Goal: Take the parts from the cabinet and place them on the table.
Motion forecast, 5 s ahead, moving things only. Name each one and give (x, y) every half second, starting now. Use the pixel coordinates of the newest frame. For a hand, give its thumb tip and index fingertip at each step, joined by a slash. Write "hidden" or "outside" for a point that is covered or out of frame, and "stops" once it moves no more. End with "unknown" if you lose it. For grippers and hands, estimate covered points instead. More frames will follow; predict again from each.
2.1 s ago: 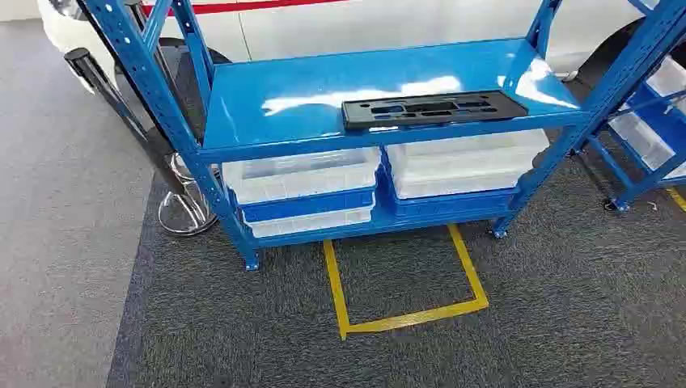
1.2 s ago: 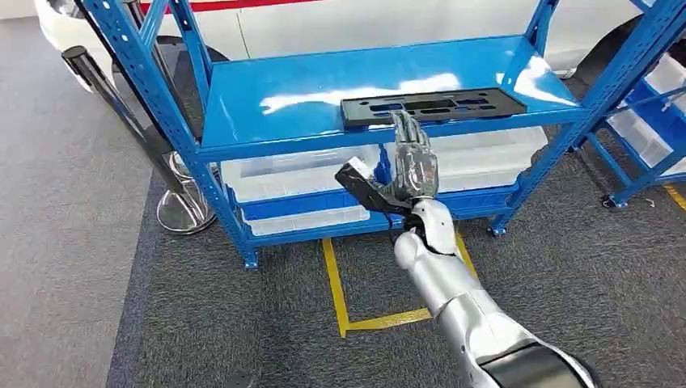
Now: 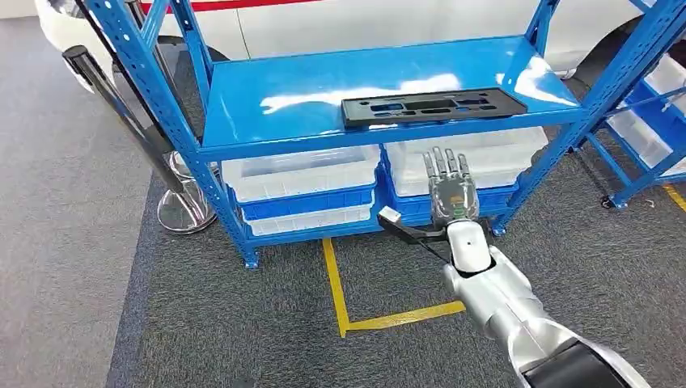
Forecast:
black license plate holder: (433, 107) (438, 113) (436, 129) (433, 146) (430, 163) (435, 177) (440, 190) (449, 191) (456, 202) (463, 207) (469, 210)
right robot hand: (433, 206)/(426, 154) (416, 201)/(403, 151) (426, 204)/(416, 153) (435, 207)/(429, 155) (445, 210)/(442, 158) (440, 211)/(434, 160) (436, 212)/(427, 162) (439, 204)/(428, 182) (439, 201)/(429, 187) (443, 203)/(433, 188) (448, 206)/(438, 191)

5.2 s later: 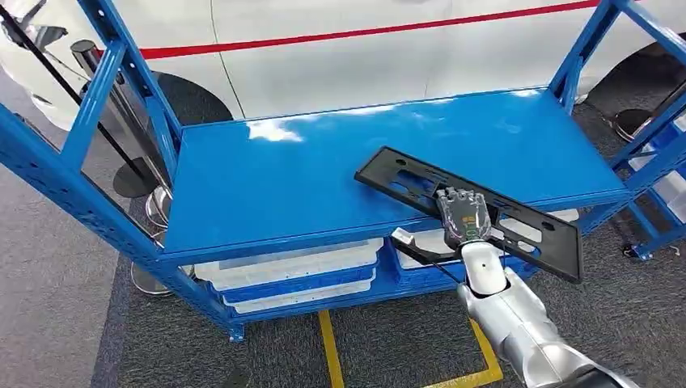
black license plate holder: (472, 211) (448, 189) (429, 185) (424, 186) (421, 186) (419, 186) (420, 190) (423, 189) (431, 193) (436, 192) (440, 191)
right robot hand: (450, 207)/(439, 192) (430, 196)/(418, 178) (412, 200)/(397, 183) (410, 202)/(395, 185) (411, 203)/(397, 187) (411, 204)/(398, 189) (416, 206)/(404, 191) (419, 205)/(407, 190) (427, 207)/(417, 192) (432, 205)/(422, 190) (438, 203)/(429, 188)

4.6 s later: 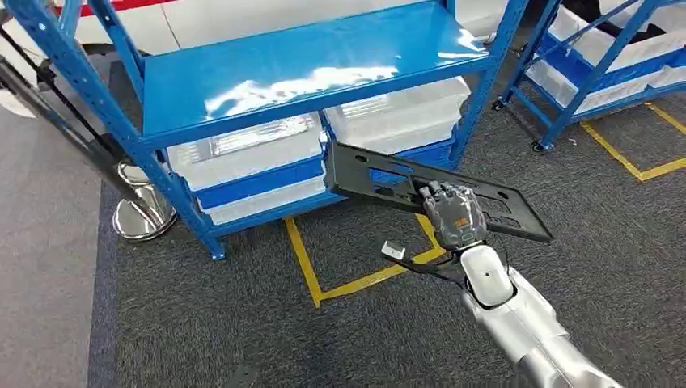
black license plate holder: (437, 192) (441, 191) (444, 190) (448, 187) (453, 186) (460, 187) (464, 192) (464, 191) (463, 189) (466, 191) (469, 194)
right robot hand: (433, 205)/(423, 190) (439, 203)/(430, 188) (445, 200)/(436, 185) (447, 200)/(438, 185) (450, 199)/(440, 184) (454, 198)/(444, 183) (455, 203)/(446, 188) (455, 204)/(445, 189) (454, 203)/(443, 188) (456, 204)/(446, 189) (460, 207)/(450, 192)

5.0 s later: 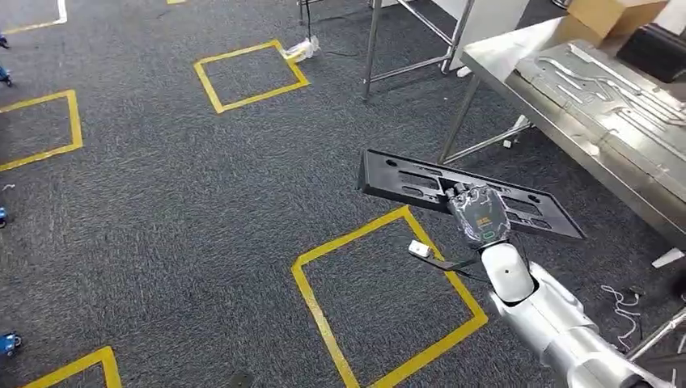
black license plate holder: (469, 194) (481, 193) (482, 193) (487, 190) (471, 185) (455, 181) (444, 173) (434, 167) (423, 161) (426, 149) (429, 138)
right robot hand: (460, 207)/(450, 192) (467, 204)/(458, 189) (469, 204)/(461, 189) (472, 200)/(463, 184) (456, 198)/(446, 183) (439, 197)/(428, 181) (427, 190)/(413, 176) (419, 185)/(404, 171) (411, 180)/(396, 166) (412, 168)/(398, 154) (414, 156)/(400, 141)

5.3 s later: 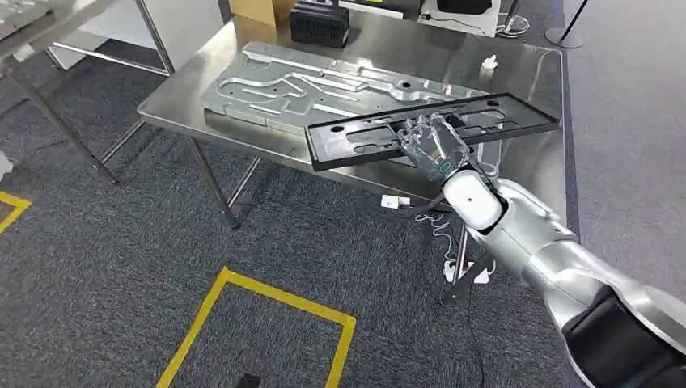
black license plate holder: (431, 131) (430, 132) (428, 132) (433, 127) (435, 125) (430, 127) (431, 130) (435, 146) (432, 167) (427, 166) (424, 164)
right robot hand: (415, 149)/(401, 134) (414, 150)/(399, 136) (414, 150)/(399, 135) (417, 146)/(403, 131) (419, 144)/(405, 129) (416, 145)/(402, 130) (416, 148)/(403, 133) (416, 160)/(399, 126) (407, 177)/(389, 115) (401, 176)/(392, 114) (400, 176)/(392, 112)

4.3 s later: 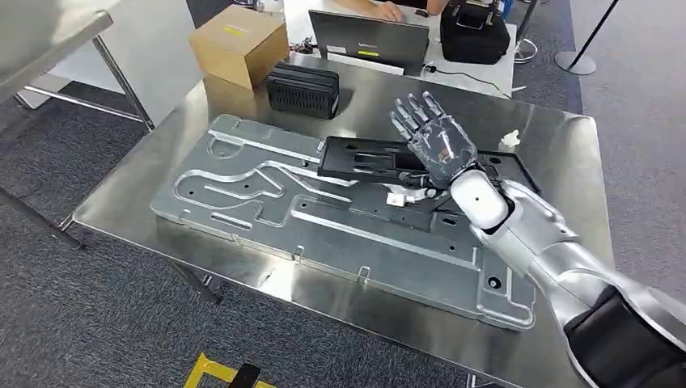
black license plate holder: (429, 166) (425, 165) (422, 163) (413, 149) (401, 125) (389, 102) (392, 80) (401, 62) (406, 46) (411, 35) (379, 29)
right robot hand: (402, 177)/(391, 115) (401, 176)/(392, 113) (399, 175)/(393, 111) (401, 177)/(394, 112) (405, 182)/(394, 116) (408, 181)/(396, 114) (409, 180)/(401, 114) (409, 179)/(406, 115) (408, 177)/(412, 115) (429, 297)/(458, 288) outside

